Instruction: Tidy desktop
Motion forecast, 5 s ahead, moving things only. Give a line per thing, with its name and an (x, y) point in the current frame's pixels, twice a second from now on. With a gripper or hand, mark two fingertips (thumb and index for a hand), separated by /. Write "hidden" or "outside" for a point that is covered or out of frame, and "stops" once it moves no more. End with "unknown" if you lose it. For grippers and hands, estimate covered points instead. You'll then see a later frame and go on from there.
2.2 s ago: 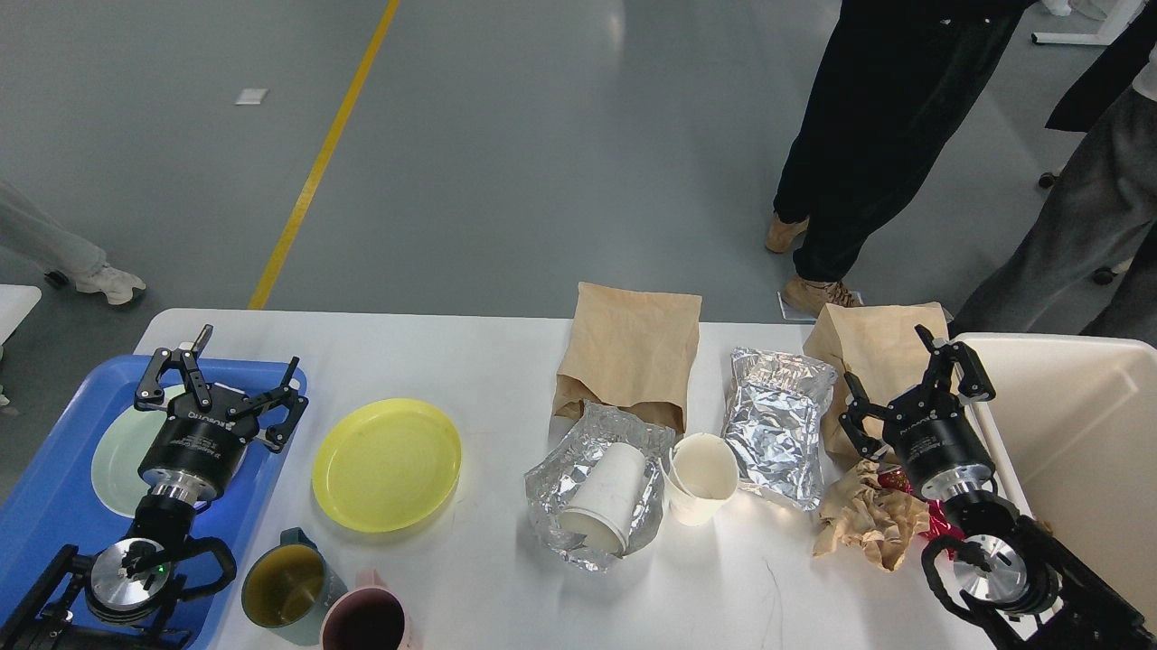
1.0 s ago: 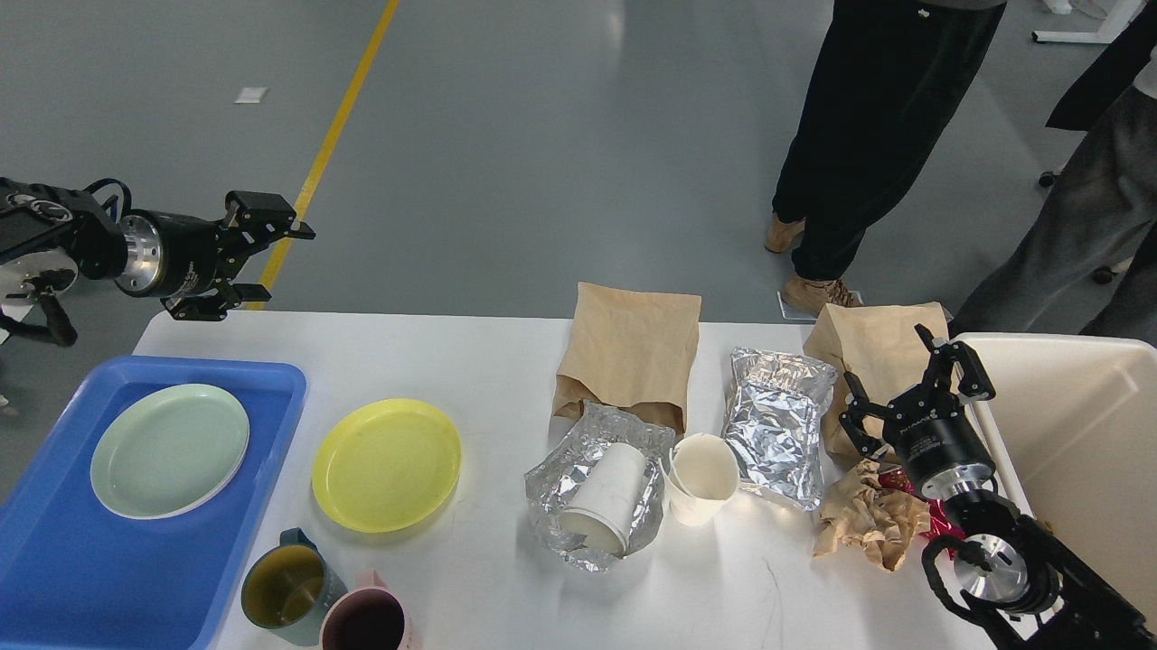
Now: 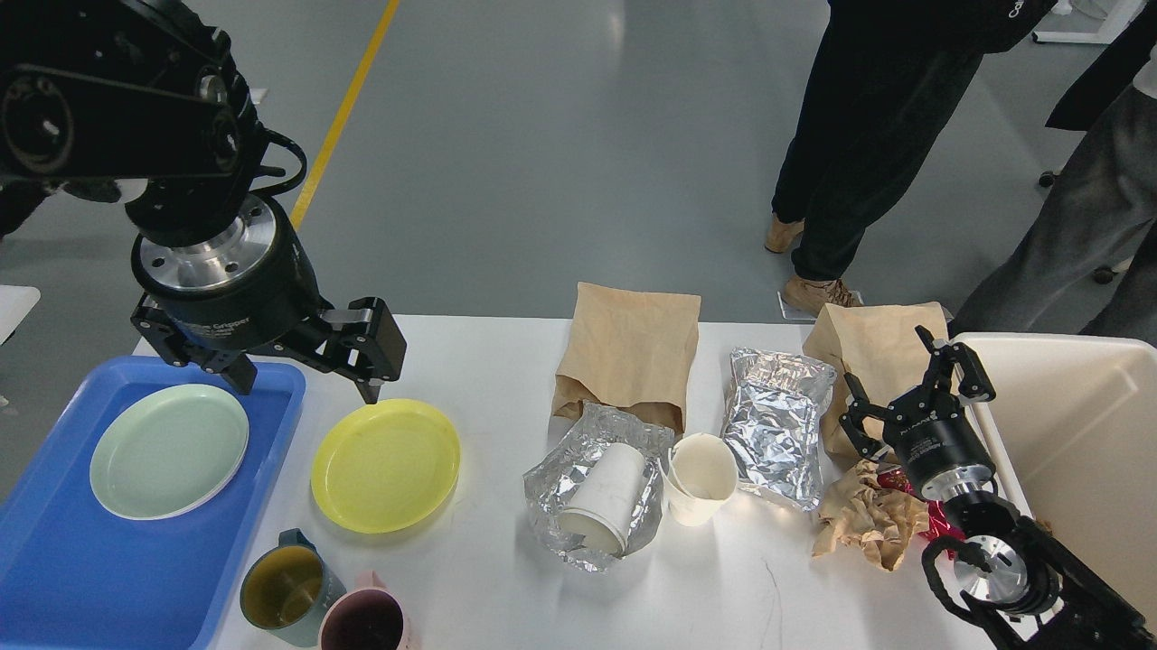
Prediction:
dark teal mug: (293, 589) (293, 589) (293, 589) (293, 589) (293, 589) (295, 591) (296, 593) (286, 573) (251, 493) (180, 397) (73, 427)
robot's left gripper: (371, 386)/(259, 376) (366, 399)/(250, 395) (377, 428)/(267, 434) (295, 515)/(202, 539) (278, 573)/(195, 592) (308, 588)/(252, 600) (274, 616)/(273, 616) (273, 614)/(273, 614) (216, 508)/(216, 508) (186, 403)/(186, 403) (2, 424)/outside

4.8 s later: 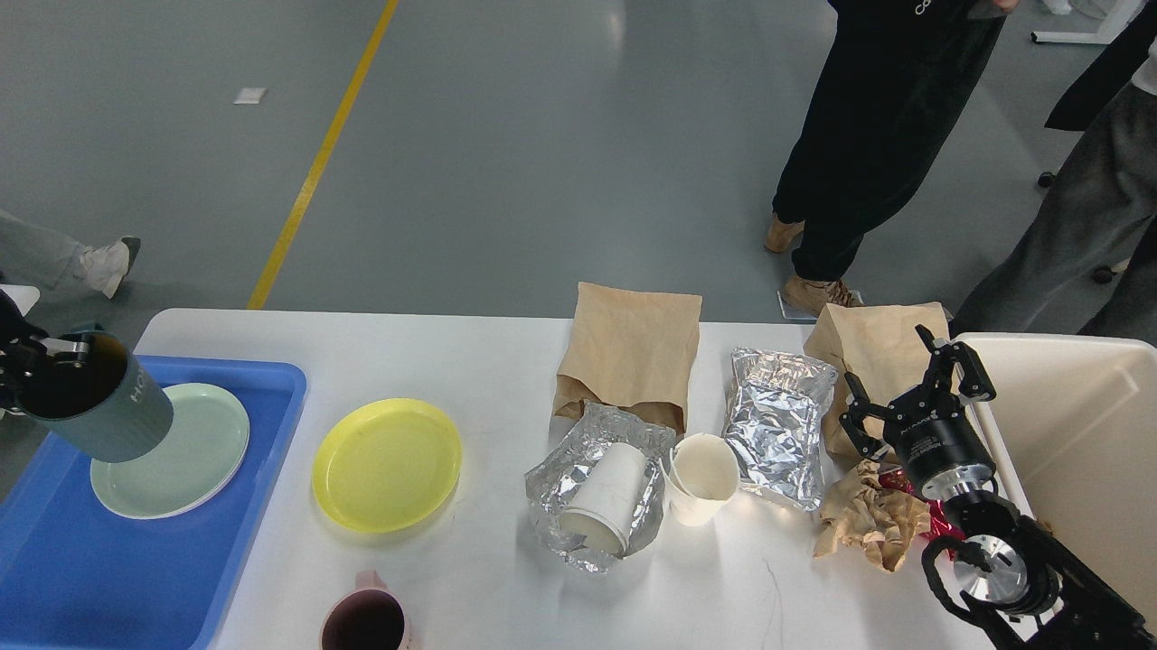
dark teal mug: (98, 397) (23, 488) (27, 541) (28, 560) (43, 542) (25, 547) (16, 553) (40, 550) stops
bystander's hand: outside outside outside outside outside (1001, 16)/(1006, 25) (1030, 77)/(1043, 80) (1017, 27)/(1023, 32) (931, 37)/(939, 58) (937, 68)/(934, 88) outside
robot's left gripper: (66, 417)/(65, 417) outside outside outside (50, 548)/outside outside outside (5, 541)/outside (26, 430)/outside (217, 278)/(110, 285) (366, 363)/(256, 361)

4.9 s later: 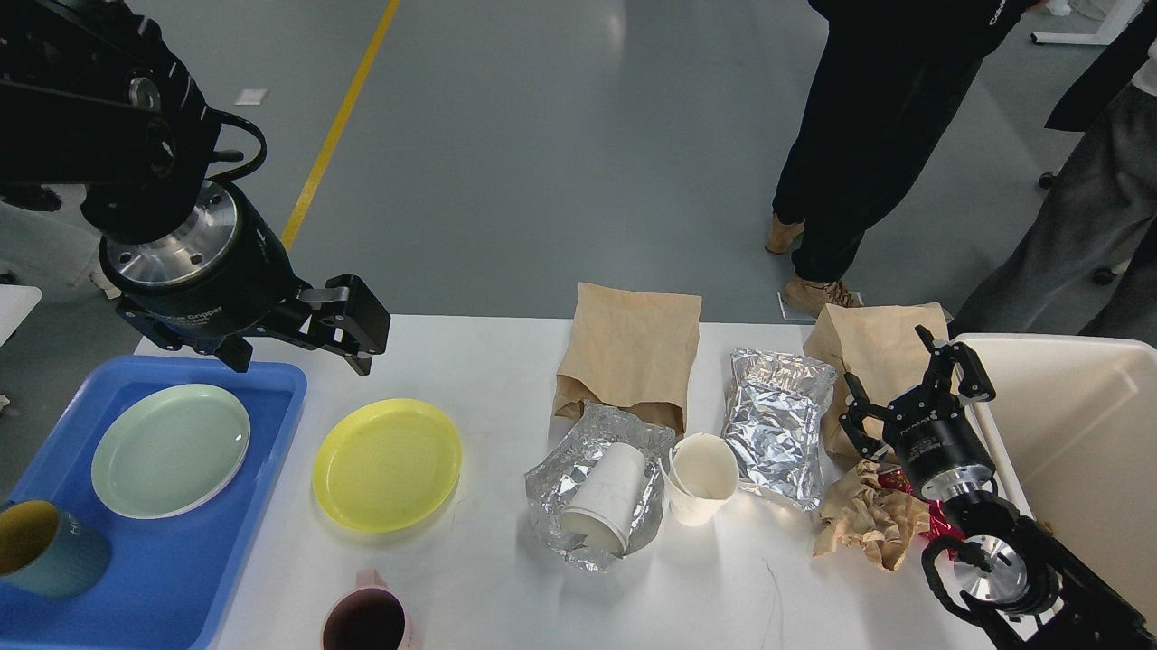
pink mug: (367, 619) (367, 619) (367, 619) (367, 619) (367, 619) (367, 619) (370, 622) (346, 566) (317, 467) (191, 472) (148, 536)
robot's left gripper: (356, 357)/(246, 354) (365, 402)/(258, 413) (389, 460)/(294, 478) (342, 588)/(257, 613) (363, 639)/outside (366, 634)/(327, 642) (344, 647)/(344, 647) (320, 618)/(320, 618) (272, 456)/(272, 456) (188, 481)/(188, 481) (108, 557)/(108, 557)

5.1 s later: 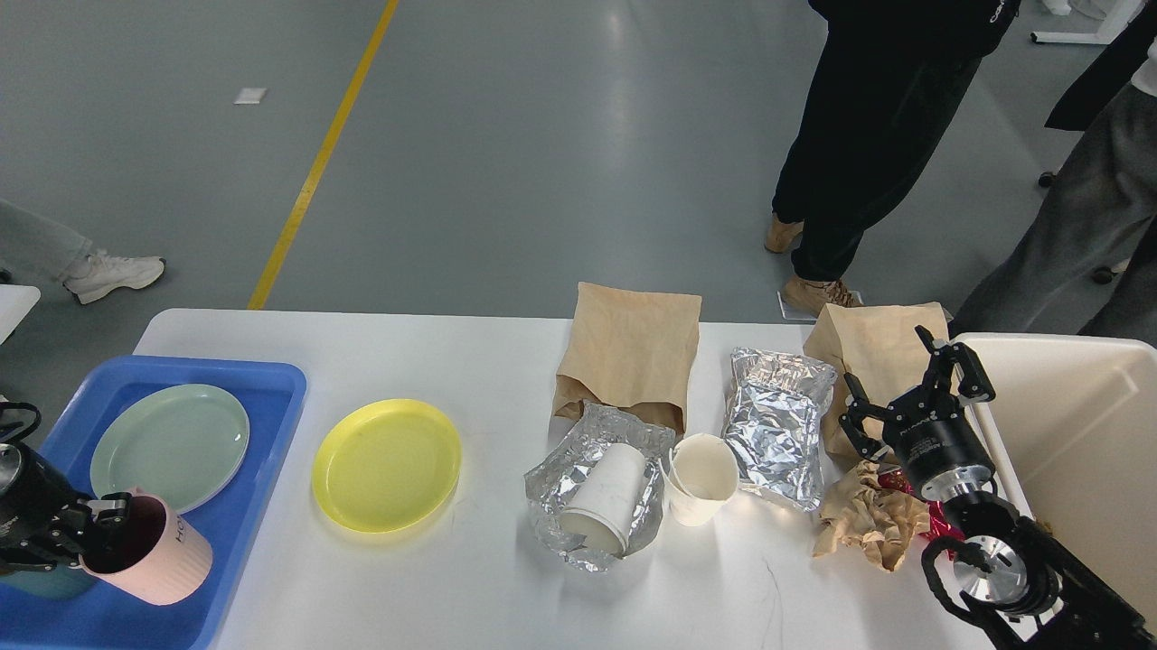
pink mug: (146, 547) (143, 567) (145, 558) (126, 576) (119, 567) (126, 570) stops
robot's left gripper: (111, 565)/(111, 565) (118, 582)/(97, 589) (144, 559)/(63, 593) (89, 601)/(89, 601) (116, 570)/(30, 608) (91, 596)/(91, 596) (101, 589)/(73, 602) (124, 555)/(36, 596) (117, 536)/(26, 579) (207, 373)/(99, 389) (335, 367)/(218, 376)

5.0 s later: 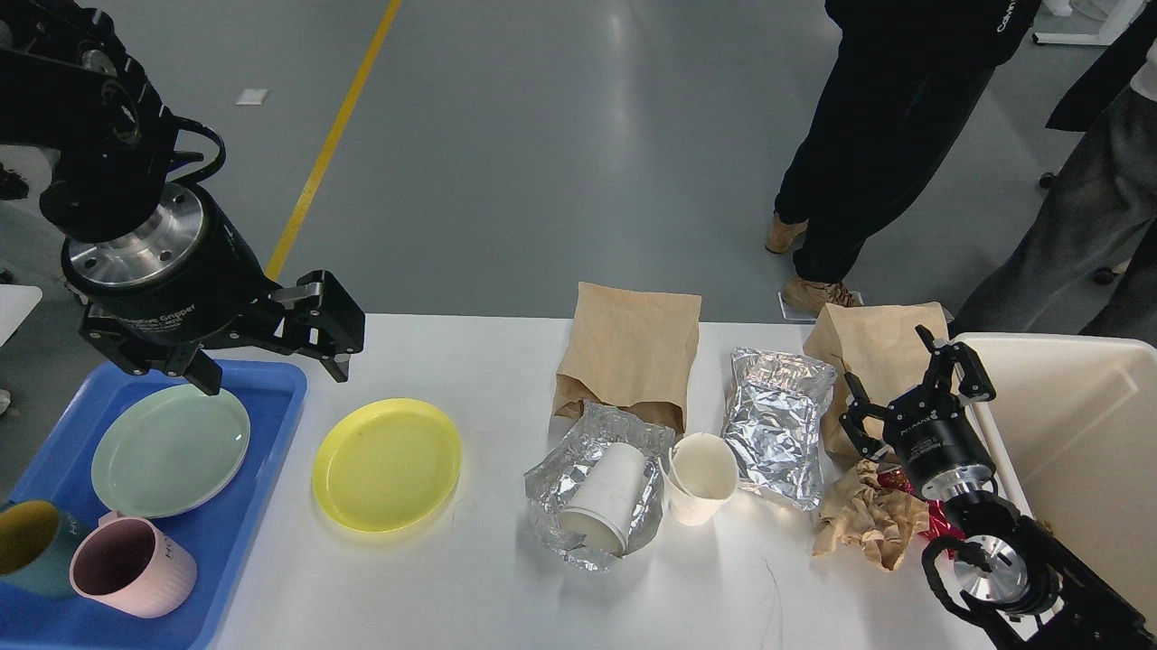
yellow plate: (387, 466) (387, 466) (387, 466) (387, 466) (387, 466) (387, 466) (392, 468) (397, 469) (383, 426) (359, 351) (314, 328)
robot's left gripper: (337, 369)/(220, 379) (345, 407)/(258, 435) (362, 477)/(304, 526) (348, 478)/(299, 531) (343, 488)/(315, 519) (346, 511)/(333, 526) (342, 519)/(334, 527) (338, 519)/(338, 519) (332, 515)/(332, 515) (280, 414)/(280, 414) (211, 366)/(211, 366)

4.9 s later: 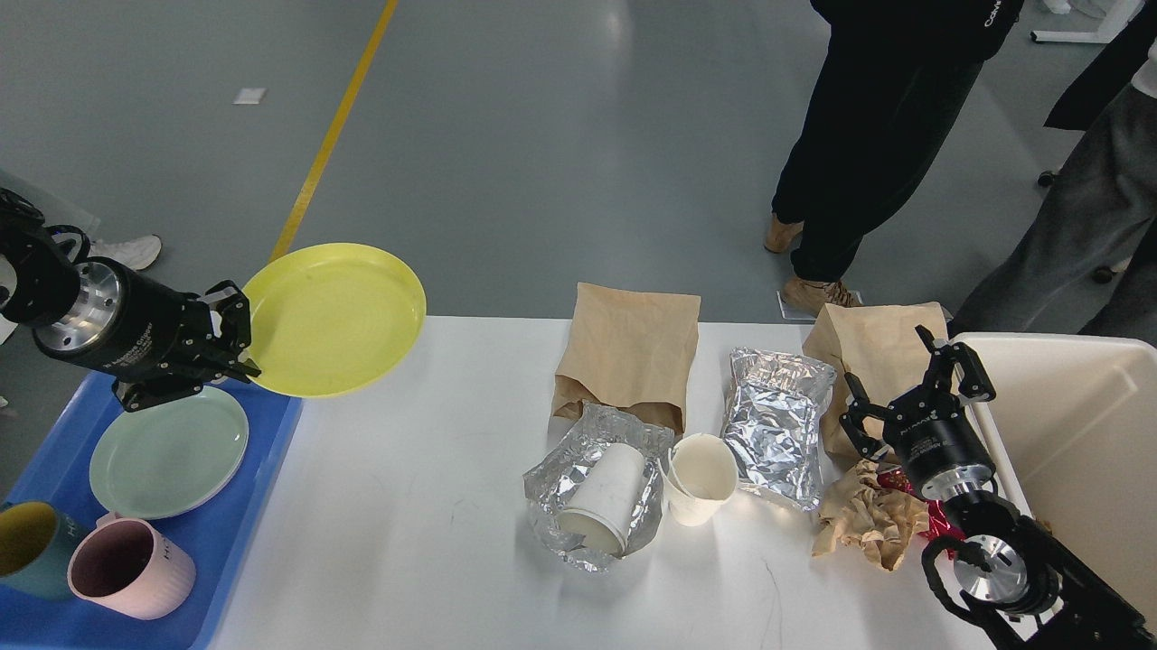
yellow plate: (329, 320) (236, 374) (142, 429) (159, 438) (164, 448) stops
robot's left gripper: (240, 372)/(240, 372) (57, 415)/(57, 415) (63, 494)/(63, 494) (99, 494)/(95, 498) (105, 478)/(67, 521) (93, 402)/(45, 468) (166, 257)/(226, 308) (234, 309)/(310, 348) (210, 312)/(294, 340) (185, 291)/(273, 313) (221, 314)/(300, 340)

